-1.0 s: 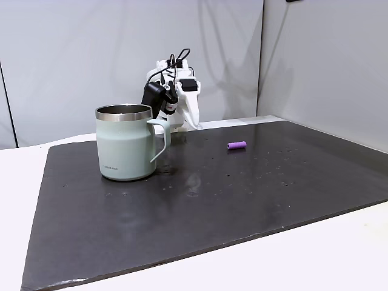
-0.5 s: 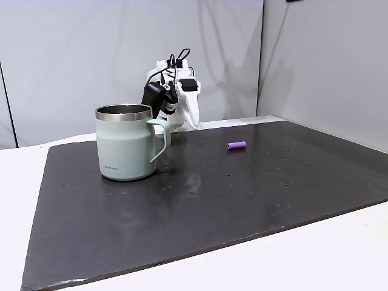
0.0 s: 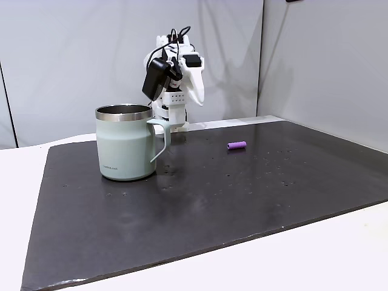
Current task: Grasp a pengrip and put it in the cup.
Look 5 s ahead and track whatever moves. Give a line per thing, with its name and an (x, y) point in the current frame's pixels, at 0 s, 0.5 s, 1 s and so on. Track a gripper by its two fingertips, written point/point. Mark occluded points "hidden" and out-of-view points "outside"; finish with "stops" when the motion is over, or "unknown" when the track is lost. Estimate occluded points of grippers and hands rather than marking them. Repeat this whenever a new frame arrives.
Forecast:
purple pen grip: (236, 145) (236, 145) (236, 145) (236, 145) (236, 145) (234, 141) (231, 136) (215, 121) (179, 91) (142, 78) (121, 74)
white robot gripper: (202, 105)/(199, 104) (222, 92)/(219, 91) (231, 109)/(227, 109) (238, 133)/(233, 129) (238, 145)/(233, 141) (234, 142)/(231, 138) (231, 138)/(229, 135) (214, 123)/(213, 121) (177, 92)/(177, 90) (140, 79)/(142, 77) (119, 75)/(123, 74)

